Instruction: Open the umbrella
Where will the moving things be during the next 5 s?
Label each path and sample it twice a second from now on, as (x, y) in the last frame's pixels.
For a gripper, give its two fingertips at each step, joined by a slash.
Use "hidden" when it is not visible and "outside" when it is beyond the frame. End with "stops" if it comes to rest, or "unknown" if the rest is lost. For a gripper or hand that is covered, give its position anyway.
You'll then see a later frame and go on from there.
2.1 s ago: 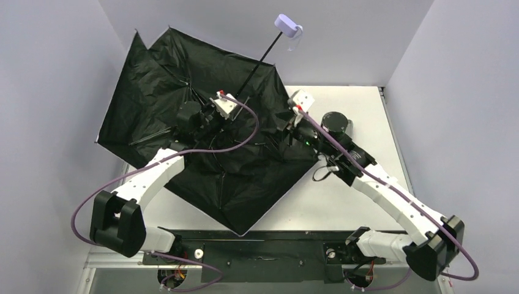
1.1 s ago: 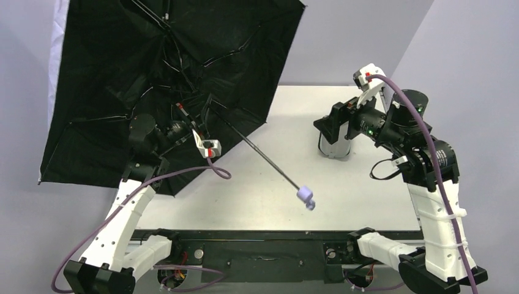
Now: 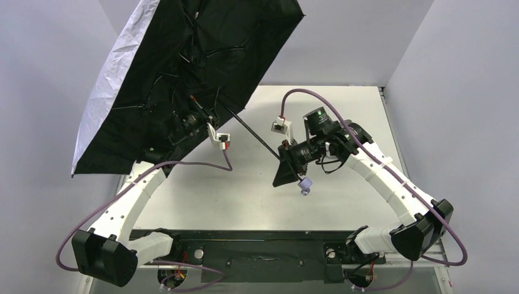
lavender umbrella with black lining: (183, 83) (193, 84) (198, 83) (191, 81) (184, 79) (180, 77) (169, 90) (168, 91) (209, 117) (247, 143) (251, 147)
robot's left gripper: (218, 87)/(218, 88) (225, 92)/(225, 93) (224, 88)/(224, 89) (220, 82)/(220, 83) (215, 69)/(215, 71) (208, 62)/(208, 65) (198, 73)/(198, 75) (207, 52)/(209, 54) (243, 80)/(245, 80) (243, 108)/(260, 110) (196, 131)/(215, 131)
robot's right gripper: (273, 185)/(275, 182) (286, 198)/(286, 198) (286, 193)/(286, 193) (286, 181)/(286, 181) (283, 163)/(283, 163) (284, 161)/(284, 160) (285, 128)/(296, 114) (369, 53)/(387, 55) (331, 103)/(344, 101) (315, 149)/(325, 143) (273, 180)/(280, 171)

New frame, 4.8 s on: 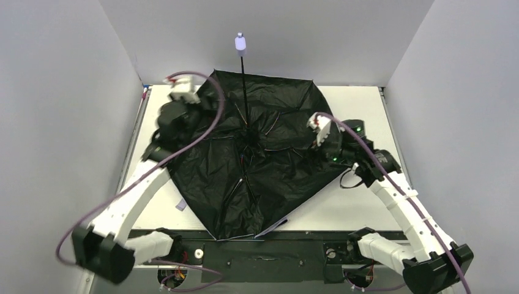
lavender umbrella with black lining: (251, 147) (251, 147) (251, 147) (250, 146) (249, 145) (249, 145) (246, 144) (243, 144) (241, 143) (239, 145) (237, 147)
robot's left gripper: (204, 102)/(225, 103) (193, 162)/(208, 158) (202, 172)/(214, 167) (216, 184)/(226, 182) (234, 179)/(242, 179) (244, 177)/(244, 177) (235, 180)/(235, 180) (239, 177)/(239, 177) (241, 172)/(241, 172) (242, 176)/(242, 176) (228, 175)/(228, 176)
robot's right gripper: (295, 165)/(304, 155) (245, 193)/(249, 187) (243, 191)/(248, 187) (247, 184)/(247, 184) (244, 182)/(244, 182) (243, 180)/(243, 180) (257, 155)/(257, 155) (242, 183)/(250, 178) (249, 189)/(255, 185) (252, 176)/(252, 176) (264, 183)/(266, 182)

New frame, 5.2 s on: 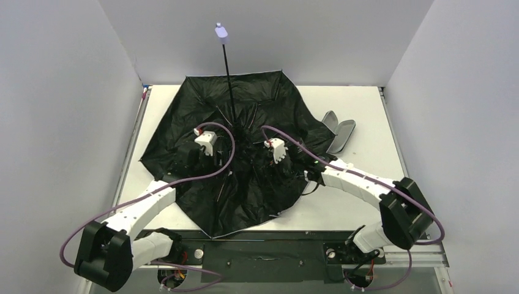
lavender umbrella with black lining: (237, 148) (236, 149) (236, 149) (235, 147) (212, 119) (177, 58) (197, 55) (198, 54) (180, 72) (188, 69) (197, 66)
black zip case with grey lining: (336, 134) (336, 134) (336, 134) (336, 134) (333, 133) (325, 131) stops
robot's left gripper: (215, 168)/(227, 170) (223, 113)/(232, 117) (239, 107)/(243, 110) (240, 114)/(240, 115) (238, 105)/(238, 105) (228, 59)/(228, 60) (231, 59)/(231, 59) (231, 59)/(231, 60) (223, 53)/(222, 54) (223, 45)/(223, 46) (224, 47)/(224, 48)
robot's right gripper: (264, 189)/(275, 181) (278, 142)/(291, 137) (289, 136)/(303, 134) (290, 134)/(304, 132) (299, 128)/(313, 127) (290, 119)/(302, 115) (264, 154)/(274, 144) (270, 166)/(270, 166) (278, 166)/(278, 166) (281, 159)/(281, 159) (281, 160)/(282, 159)

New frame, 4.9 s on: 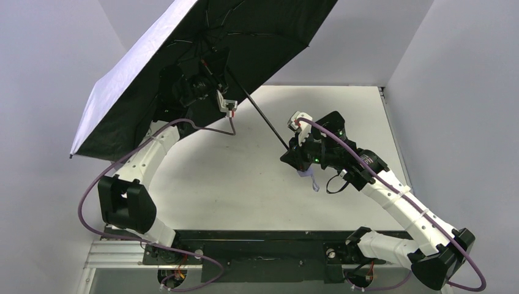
lavender umbrella with black lining: (196, 67) (199, 65) (200, 71) (200, 85) (201, 92) (200, 94) (200, 87) (200, 80) (201, 73) (199, 68) (204, 62)
robot's left gripper: (225, 47)/(224, 48) (225, 40)/(224, 41) (224, 41)/(223, 44) (215, 68)/(213, 74) (214, 81)/(211, 89) (226, 95)/(223, 104) (210, 81)/(209, 87) (219, 61)/(218, 63) (211, 53)/(211, 54) (219, 52)/(219, 53) (214, 69)/(216, 85)
robot's right gripper: (281, 160)/(281, 160) (281, 156)/(282, 155) (282, 155)/(282, 155) (285, 173)/(285, 173) (287, 181)/(287, 181) (287, 184)/(287, 184) (285, 177)/(285, 177) (283, 167)/(283, 166) (275, 158)/(285, 146) (279, 155)/(279, 155) (271, 151)/(271, 151)

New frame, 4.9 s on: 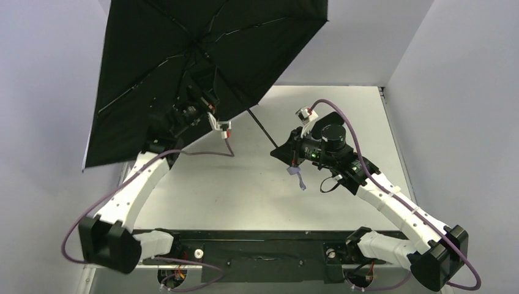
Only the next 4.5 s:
lavender umbrella with black lining: (196, 65) (221, 55) (220, 58) (225, 67) (254, 83) (270, 103) (261, 125) stops
robot's left gripper: (216, 66)/(216, 82) (220, 103)/(234, 126) (242, 107)/(257, 109) (258, 99)/(259, 99) (270, 122)/(270, 122) (280, 134)/(281, 134) (259, 144)/(267, 146) (219, 155)/(234, 164) (174, 161)/(194, 175) unknown
robot's right gripper: (271, 152)/(272, 152) (272, 148)/(272, 148) (274, 152)/(274, 152) (274, 159)/(278, 156) (295, 160)/(309, 150) (306, 171)/(320, 160) (309, 180)/(323, 168) (315, 181)/(330, 167) (333, 182)/(352, 170) unknown

